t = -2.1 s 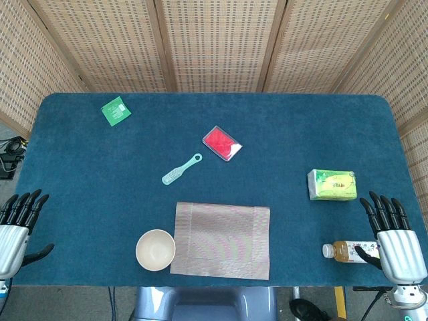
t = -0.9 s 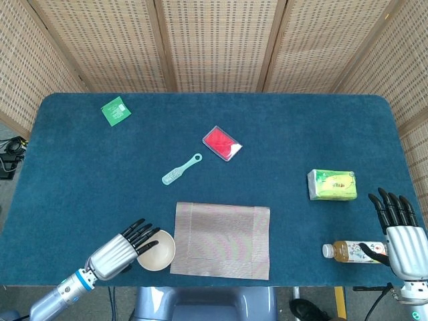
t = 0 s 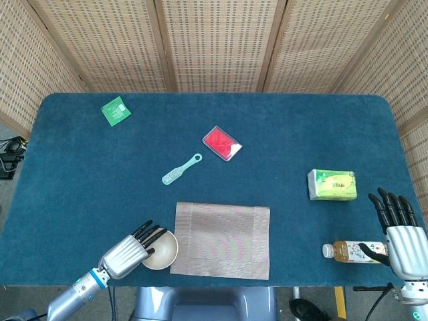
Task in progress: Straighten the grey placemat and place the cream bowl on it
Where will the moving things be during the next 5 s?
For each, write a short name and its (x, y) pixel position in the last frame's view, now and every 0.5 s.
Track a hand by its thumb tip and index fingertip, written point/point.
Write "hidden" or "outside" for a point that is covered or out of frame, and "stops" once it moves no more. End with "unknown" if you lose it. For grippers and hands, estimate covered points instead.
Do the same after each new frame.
cream bowl: (158, 249) (152, 218) (127, 152) (123, 147) (125, 150) stops
left robot hand: (145, 259)/(154, 250) (135, 234)/(140, 227) (119, 171)/(120, 166) (116, 169)/(119, 148) (124, 185)/(133, 148) (147, 234)/(164, 215) (157, 267)/(175, 257) (166, 271)/(182, 262) (176, 271)/(190, 264) (178, 272)/(191, 266) (181, 272)/(191, 266)
right robot hand: (360, 244)/(369, 195) (356, 244)/(364, 195) (352, 241)/(357, 192) (354, 239)/(359, 190) (355, 239)/(362, 190) (357, 239)/(364, 189) (358, 238)/(366, 188) stops

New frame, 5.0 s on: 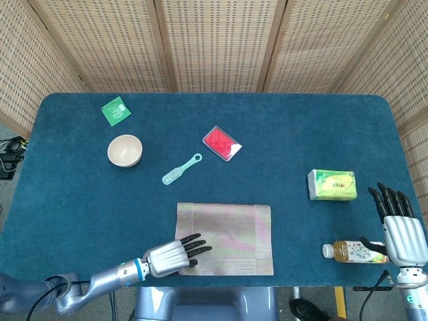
grey placemat: (224, 239) (224, 239) (224, 239) (222, 235) (218, 206) (214, 202) stops
left robot hand: (181, 272)/(191, 266) (187, 268)/(192, 264) (197, 258)/(200, 255) (202, 196)/(205, 192) (179, 157)/(182, 143) (163, 154)/(166, 119) (127, 163)/(123, 114) (75, 186)/(60, 135) (70, 195)/(56, 144) (71, 195)/(58, 145) (73, 196)/(61, 146)
right robot hand: (360, 237)/(368, 188) (360, 238)/(368, 188) (358, 238)/(367, 189) (360, 237)/(368, 187) (360, 236)/(369, 187) (356, 237)/(361, 188) (329, 241)/(325, 200) (278, 247)/(263, 227) (253, 255)/(234, 239) (246, 255)/(228, 240) (246, 258)/(229, 244)

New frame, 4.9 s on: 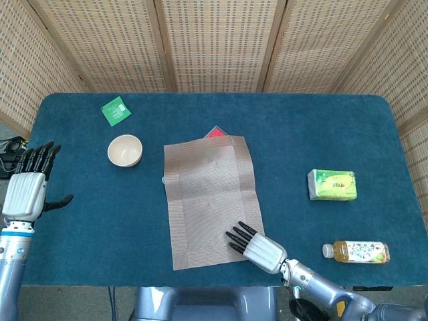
grey placemat: (214, 203) (213, 202) (212, 200) (211, 200) (212, 200) (214, 196) (223, 186) (238, 175) (243, 177) stops
left robot hand: (73, 196)/(60, 146) (75, 197)/(63, 147) (75, 197)/(65, 147) (77, 198)/(66, 148) (78, 198)/(68, 148) (79, 199)/(69, 148) (78, 198)/(68, 148) (77, 198)/(68, 148) (83, 199)/(76, 149) (106, 199)/(110, 155) (142, 193)/(156, 162)
right robot hand: (246, 257)/(229, 243) (245, 256)/(229, 242) (244, 253)/(228, 239) (243, 251)/(234, 241) (244, 250)/(238, 243) (258, 228)/(253, 221) (273, 190)/(267, 186) (294, 156)/(279, 154) (327, 142)/(289, 134) (316, 179)/(303, 140) (323, 214)/(319, 169)

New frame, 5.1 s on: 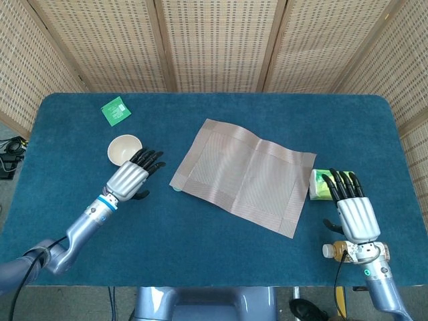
grey placemat: (243, 177) (243, 177) (243, 177) (243, 177) (243, 177) (244, 177) (244, 177) (246, 178) (236, 187) (219, 196) (205, 203)
left robot hand: (149, 192)/(165, 164) (165, 190)/(179, 169) (172, 187)/(186, 167) (172, 187)/(185, 167) (174, 186)/(187, 168) (174, 185)/(185, 171) (177, 183)/(181, 177) (180, 186)/(184, 181) (168, 197)/(171, 192) (148, 200)/(151, 195) (136, 216)/(139, 210)

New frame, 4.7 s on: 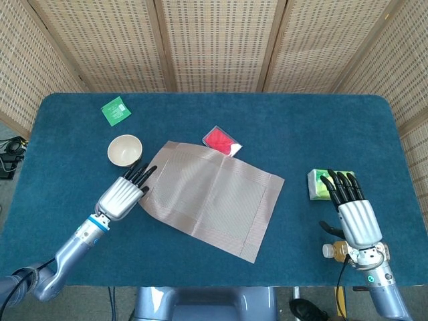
cream bowl: (125, 150) (125, 150) (125, 150) (125, 150) (125, 150) (125, 150) (125, 150) (128, 147) (141, 149) (176, 182) (185, 206)
grey placemat: (212, 199) (201, 206) (193, 213) (189, 216) stops
mint green brush: hidden (187, 172) (184, 174) (181, 177) stops
left robot hand: (140, 200)/(142, 195) (134, 226)/(137, 221) (131, 246)/(134, 240) (125, 253)/(135, 242) (114, 240)/(136, 207) (108, 194)/(121, 153) (120, 178)/(127, 150) (123, 169)/(127, 154) (131, 167)/(133, 162) (159, 195)/(161, 191) (167, 217)/(170, 214)

